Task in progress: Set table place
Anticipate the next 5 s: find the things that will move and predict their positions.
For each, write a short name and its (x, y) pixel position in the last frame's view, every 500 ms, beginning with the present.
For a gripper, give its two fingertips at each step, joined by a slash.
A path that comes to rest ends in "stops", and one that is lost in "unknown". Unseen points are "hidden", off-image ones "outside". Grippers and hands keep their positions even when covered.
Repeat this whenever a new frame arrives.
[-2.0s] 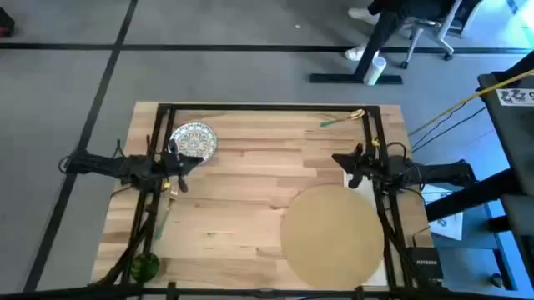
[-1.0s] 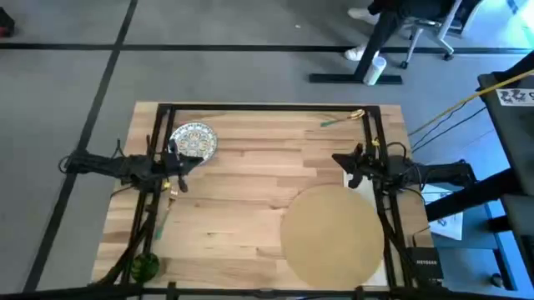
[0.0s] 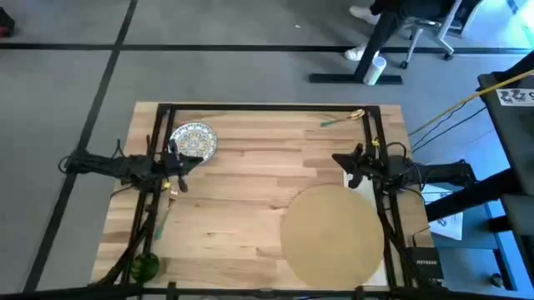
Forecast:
left gripper: (203, 158)/(203, 160) (203, 158)/(203, 160) (203, 158)/(203, 160) (203, 158)/(203, 160) (203, 158)/(203, 160) (204, 155)/(204, 157) (212, 147)/(211, 149) (233, 159)/(232, 161) (258, 175)/(256, 177) (282, 192)/(280, 193) (282, 197)/(272, 199)

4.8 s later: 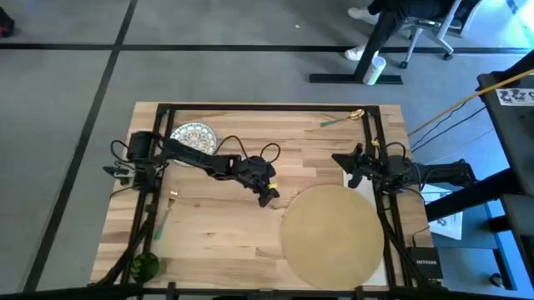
left gripper: (279, 196)/(271, 197) (285, 198)/(273, 203) (290, 202)/(277, 206) (290, 206)/(280, 208) (290, 206)/(281, 209) (293, 207)/(282, 210) (293, 208)/(284, 212) stops

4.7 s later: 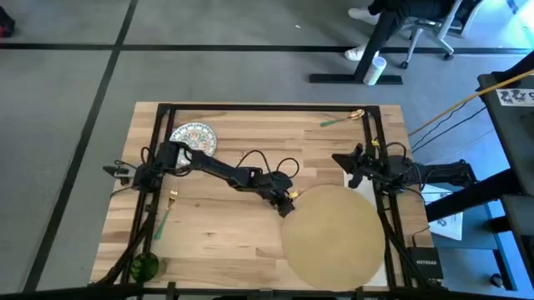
left gripper: (295, 208)/(285, 213) (294, 208)/(285, 214) (294, 208)/(285, 215) (284, 201)/(275, 207) (290, 204)/(282, 208) (294, 208)/(285, 210) (295, 209)/(285, 211) (294, 209)/(285, 212) (300, 208)/(289, 211) (301, 206)/(290, 211) (297, 204)/(289, 211)

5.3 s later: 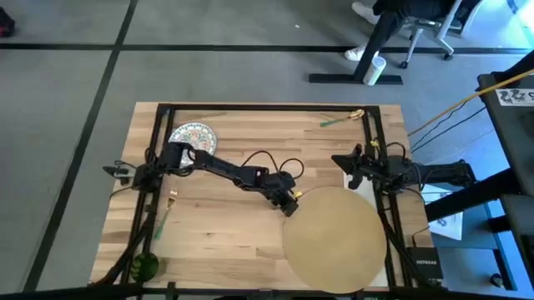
round tan placemat: (335, 240) (335, 240) (335, 240) (335, 239) (324, 231) (315, 225) (310, 221) (304, 219) (295, 217) (288, 214) (288, 214)
white folded napkin: (366, 227) (366, 227) (366, 227) (366, 227) (357, 220) (351, 216) (347, 213) (344, 211) (342, 210) (337, 208) (337, 208)
left gripper: (298, 206)/(290, 213) (299, 206)/(292, 213) (298, 209)/(292, 214) (296, 212)/(292, 216) (292, 206)/(287, 209) (287, 201)/(283, 204) (284, 198)/(279, 202) (278, 200)/(274, 202) (270, 201)/(266, 204) (265, 201)/(261, 203) (265, 201)/(261, 203)
right gripper: (331, 156)/(331, 157) (330, 158)/(330, 160) (330, 158)/(330, 160) (330, 158)/(330, 160) (329, 162)/(329, 164) (329, 165)/(329, 166) (329, 166)/(329, 167) (325, 178)/(325, 180) (327, 182)/(327, 184) (332, 185)/(332, 187) (341, 158)/(341, 187)

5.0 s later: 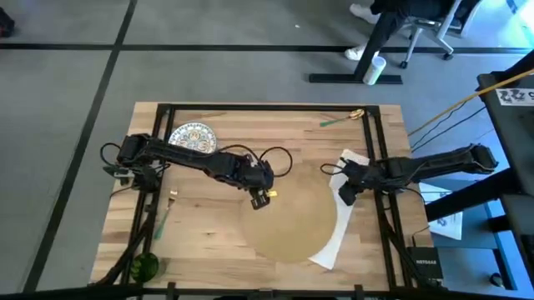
round tan placemat: (288, 214) (285, 213) (277, 210) (269, 207) (264, 204) stops
left gripper: (265, 201)/(261, 203) (263, 202)/(259, 204) (255, 200)/(251, 202) (248, 197)/(245, 199) (246, 193)/(243, 194) (249, 190)/(245, 192) (250, 187)/(246, 189) (251, 187)/(246, 189) (254, 186)/(244, 189) (251, 184)/(239, 186) (247, 184)/(235, 186)

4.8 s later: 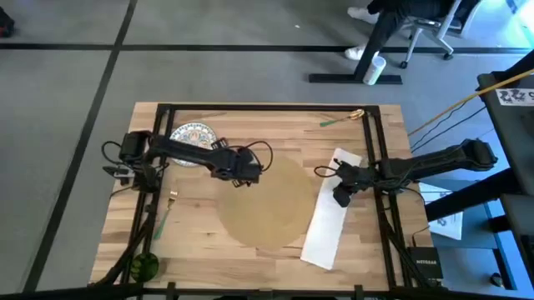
left gripper: (249, 182)/(236, 185) (245, 185)/(232, 188) (240, 189)/(229, 192) (238, 190)/(227, 193) stops
right gripper: (335, 159)/(336, 189) (333, 158)/(333, 189) (330, 159)/(333, 196) (320, 171)/(333, 199) (317, 180)/(336, 203) (320, 185)/(340, 204) (321, 189)/(342, 203) (323, 191)/(343, 202) (327, 194)/(340, 200) (328, 193)/(338, 198) (330, 192)/(336, 195)

